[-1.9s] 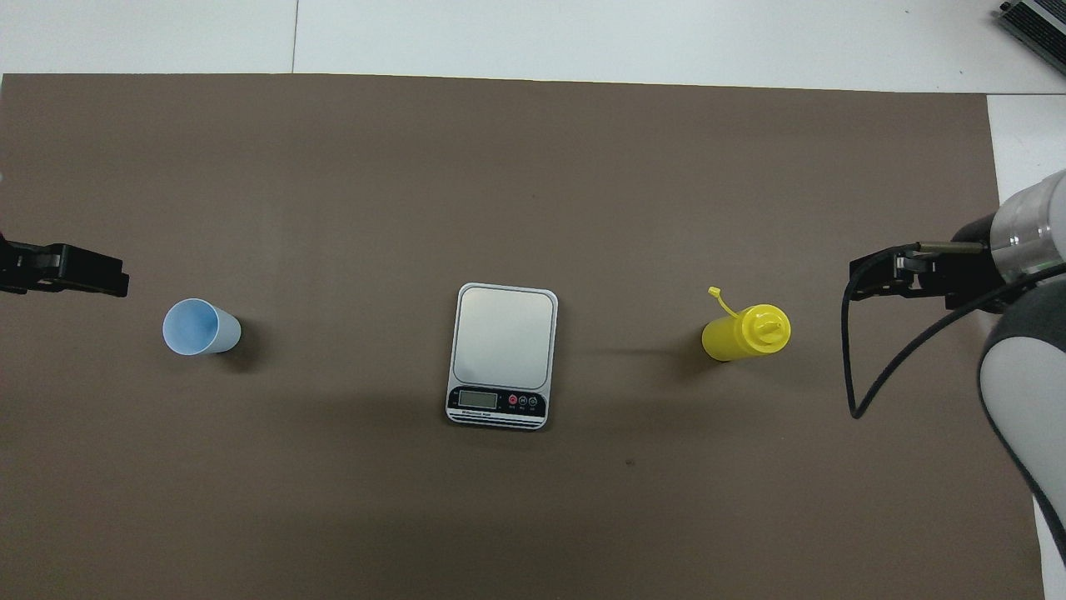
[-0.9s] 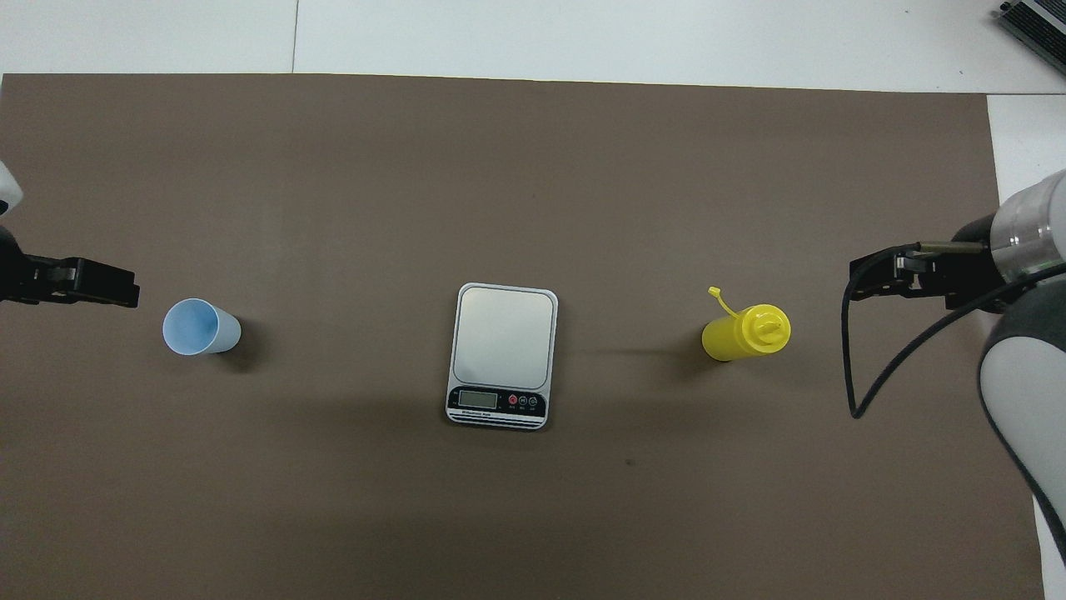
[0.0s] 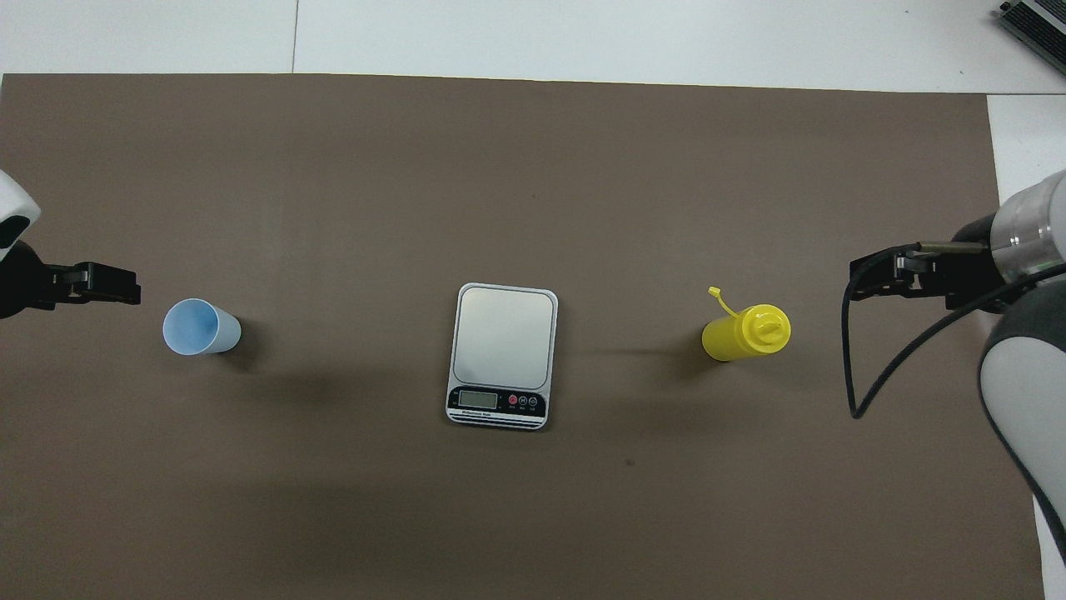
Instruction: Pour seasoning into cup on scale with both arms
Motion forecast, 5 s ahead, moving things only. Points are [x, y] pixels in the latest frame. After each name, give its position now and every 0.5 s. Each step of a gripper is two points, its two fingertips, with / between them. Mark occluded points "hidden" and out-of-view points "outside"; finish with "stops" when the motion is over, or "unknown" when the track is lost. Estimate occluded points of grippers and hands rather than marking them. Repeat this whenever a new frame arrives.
blue plastic cup: [200, 328] [200, 328] [200, 328] [202, 332] [181, 309] [216, 262] [375, 284] [474, 310] [504, 324] stops
robot's left gripper: [129, 289]/[47, 295] [168, 317]/[100, 328] [195, 329]/[132, 343] [191, 337]/[166, 342] [152, 308]/[150, 309] [206, 256]/[203, 256] [424, 295]/[421, 295] [473, 310]/[470, 310] [484, 319]/[482, 319] [495, 314]/[461, 312] [443, 265]/[369, 271]

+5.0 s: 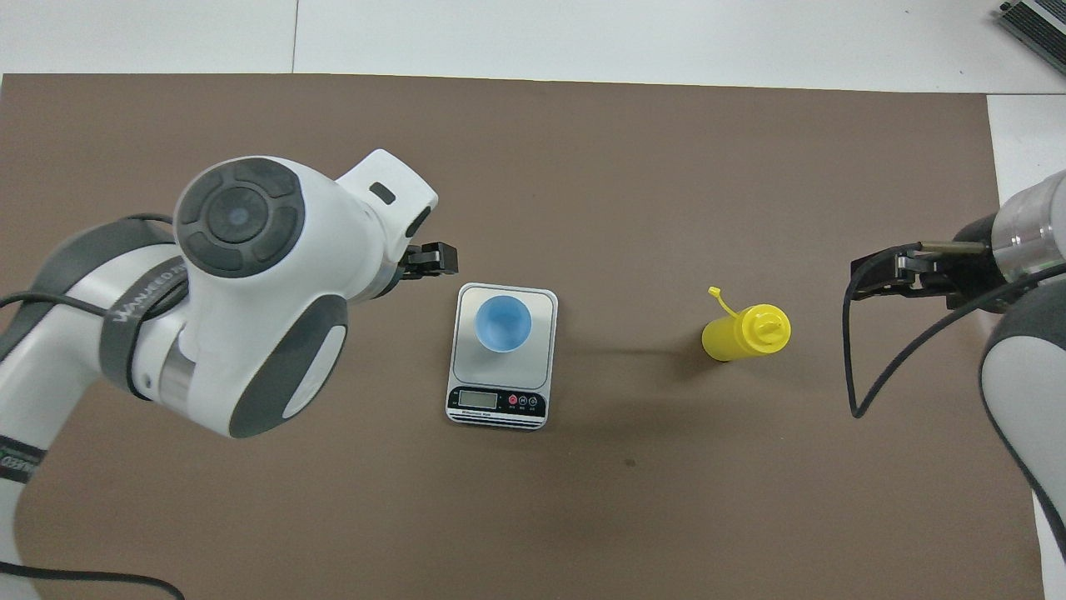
yellow squeeze bottle: [744, 333] [744, 333] [744, 333] [744, 333] [744, 333] [744, 333] [744, 333] [738, 328] [710, 318] [664, 300] [641, 279]
robot's left gripper: [436, 262]/[361, 269] [292, 257]/[206, 255] [190, 270]/[102, 265] [169, 271]/[78, 265] [142, 268]/[47, 261] [140, 269]/[46, 263] [144, 274]/[52, 268] [143, 275]/[50, 269] [134, 275]/[42, 270] stops
robot's right gripper: [948, 298]/[859, 289] [954, 298]/[865, 288] [966, 298]/[883, 261] [915, 313]/[860, 249] [869, 321]/[835, 256] [814, 331]/[791, 270] [776, 344]/[759, 285] [749, 351]/[734, 292] [719, 345]/[708, 306] [671, 325]/[662, 288] [646, 301]/[639, 267]

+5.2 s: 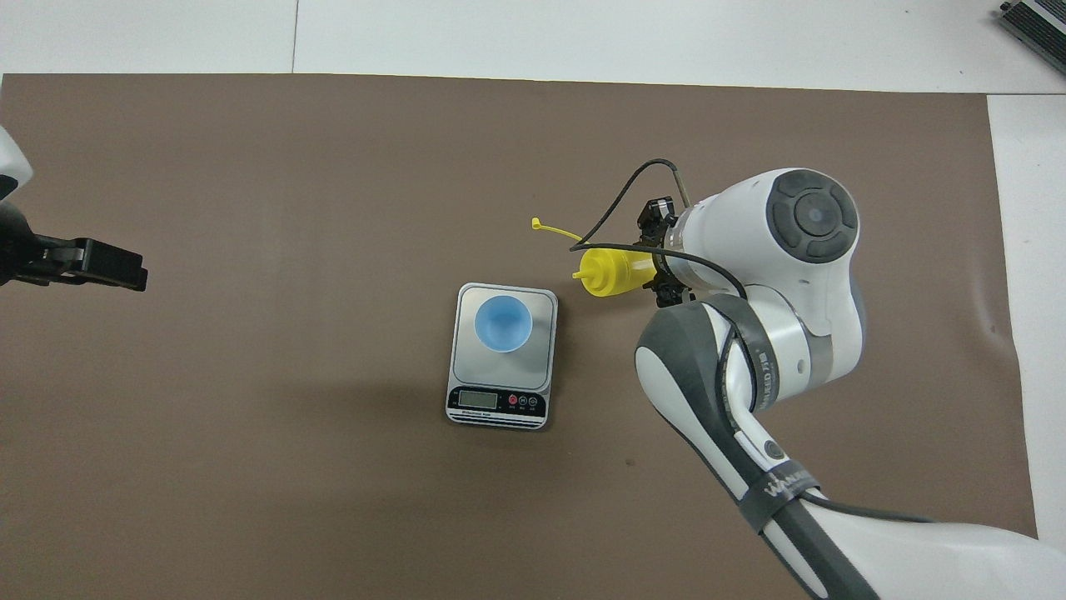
yellow squeeze bottle: [630, 268] [636, 245] [631, 189] [595, 200] [578, 202] [563, 200] [563, 200] [559, 214] [558, 248] [552, 281] [548, 311]
robot's right gripper: [650, 281]/[642, 246] [653, 254]/[636, 222] [640, 216]/[618, 185] [603, 217]/[572, 192] [592, 211]/[558, 189] [577, 216]/[542, 196] [579, 215]/[544, 195] [573, 228]/[541, 204] [564, 272]/[544, 238] [562, 307]/[554, 268] [578, 330]/[573, 291]

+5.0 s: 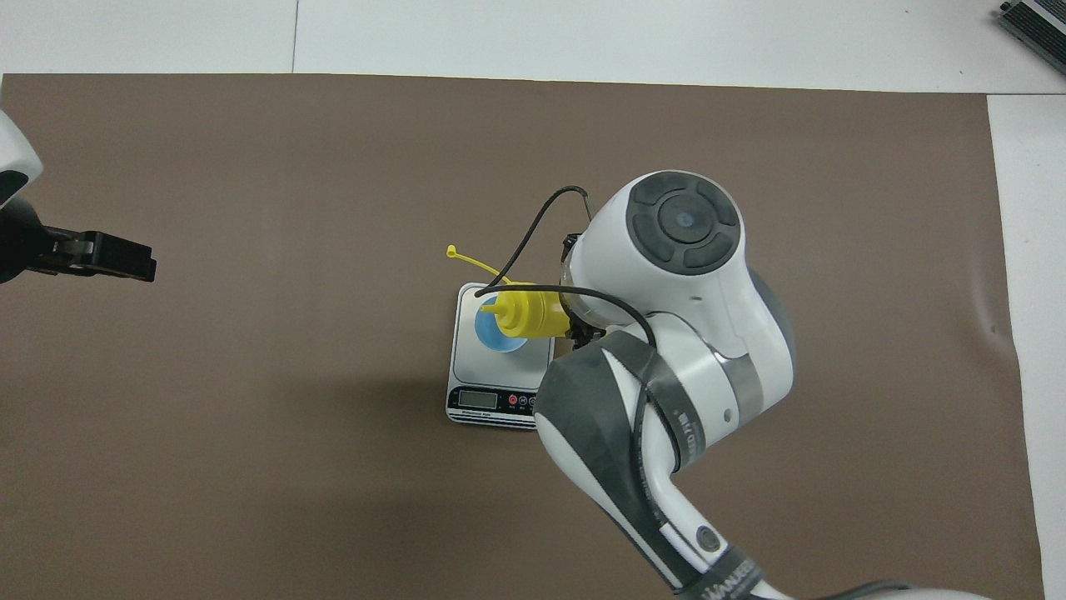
yellow squeeze bottle: [545, 310] [587, 319] [640, 323] [729, 346] [764, 352] stops
robot's right gripper: [576, 330]/[571, 291] [626, 343]/[614, 306] [703, 357]/[691, 322] [757, 367]/[748, 332] [764, 374]/[755, 333] [819, 384]/[802, 323] [893, 354]/[840, 304] [852, 326]/[779, 303] [911, 285]/[825, 273] [948, 298]/[858, 287] [945, 296]/[857, 289]

